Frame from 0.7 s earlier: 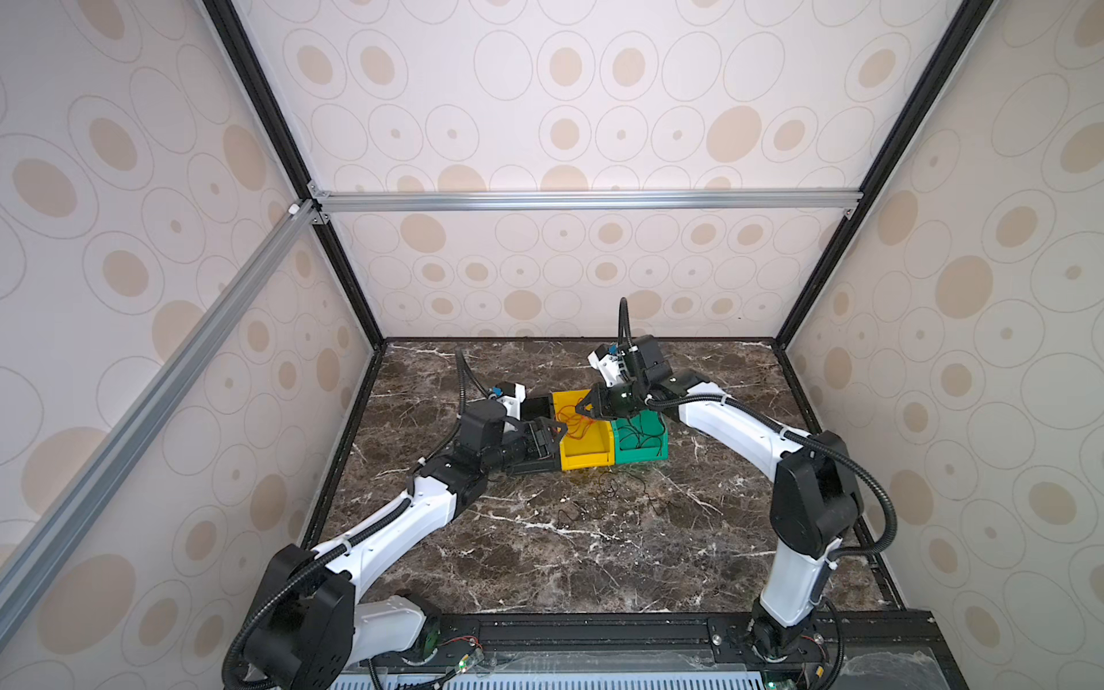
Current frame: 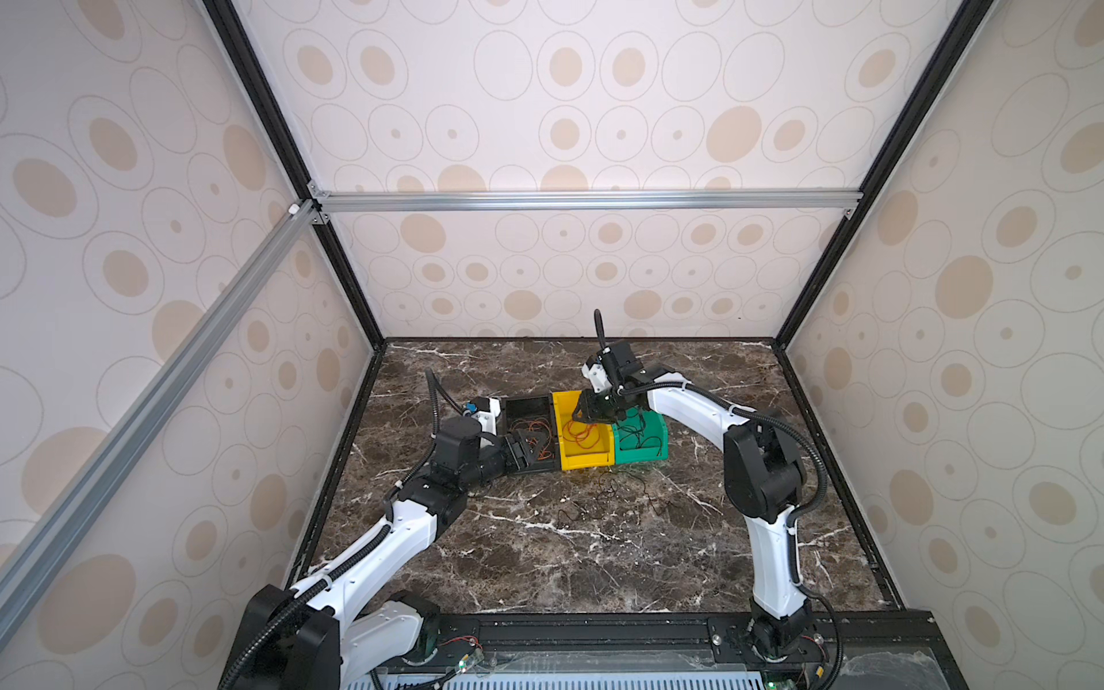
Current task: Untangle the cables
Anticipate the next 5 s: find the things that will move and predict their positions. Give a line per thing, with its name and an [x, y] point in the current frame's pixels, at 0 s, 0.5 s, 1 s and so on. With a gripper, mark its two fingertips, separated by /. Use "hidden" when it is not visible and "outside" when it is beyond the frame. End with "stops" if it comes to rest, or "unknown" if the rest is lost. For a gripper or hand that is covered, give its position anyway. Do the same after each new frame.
black cable: [624, 493] [624, 493] [624, 493] [624, 493] [624, 493] [625, 494] [629, 494] [635, 488] [657, 441] [673, 400] [660, 389]
robot's left gripper: [525, 445]/[544, 437] [535, 465]/[555, 459] [554, 502]/[577, 500] [558, 520]/[574, 520] [564, 521]/[566, 521] [558, 504]/[559, 504] [520, 492]/[522, 492] [515, 477]/[516, 476] [572, 419]/[573, 419] [625, 395]/[626, 395] [625, 396]/[627, 396]
robot's right gripper: [570, 413]/[582, 414] [588, 398]/[604, 397] [636, 459]/[655, 458] [674, 485]/[693, 487] [671, 503]/[682, 506] [692, 495]/[692, 495] [750, 479]/[750, 479] [765, 450]/[765, 450] [766, 377]/[766, 377] [734, 351]/[734, 351] [709, 330]/[709, 330]

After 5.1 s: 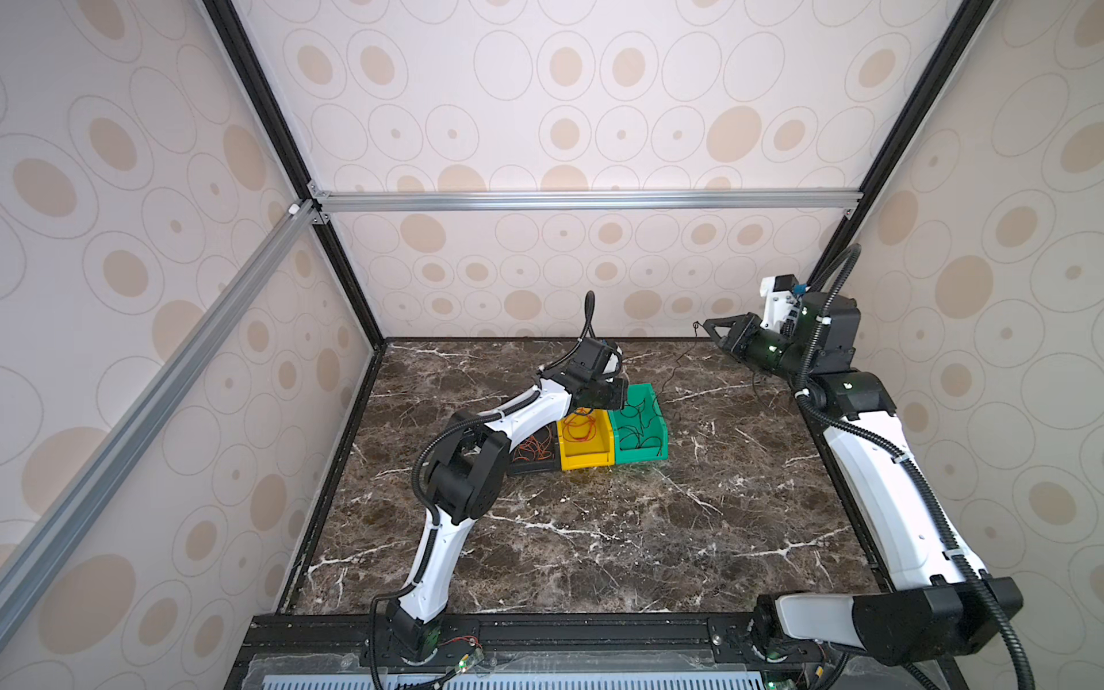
black cable: [657, 386] [647, 383] [640, 398] [636, 413] stops
robot's left gripper: [624, 396]/[625, 396] [622, 393]/[623, 393] [618, 394]/[631, 394] [605, 373]/[623, 373] [548, 395]/[567, 394] [513, 426]/[533, 422] [487, 427]/[508, 421] [458, 441]/[489, 431] [409, 450]/[453, 437] [405, 449]/[450, 440] [403, 434]/[448, 426]
robot's right gripper: [707, 322]/[707, 322] [685, 318]/[686, 318] [670, 342]/[670, 342] [663, 349]/[664, 349] [643, 386]/[643, 386] [633, 411]/[644, 414] [648, 393]/[669, 397] [670, 395]/[697, 400] [728, 417]/[775, 428] [727, 442]/[772, 453] [714, 425]/[757, 431]

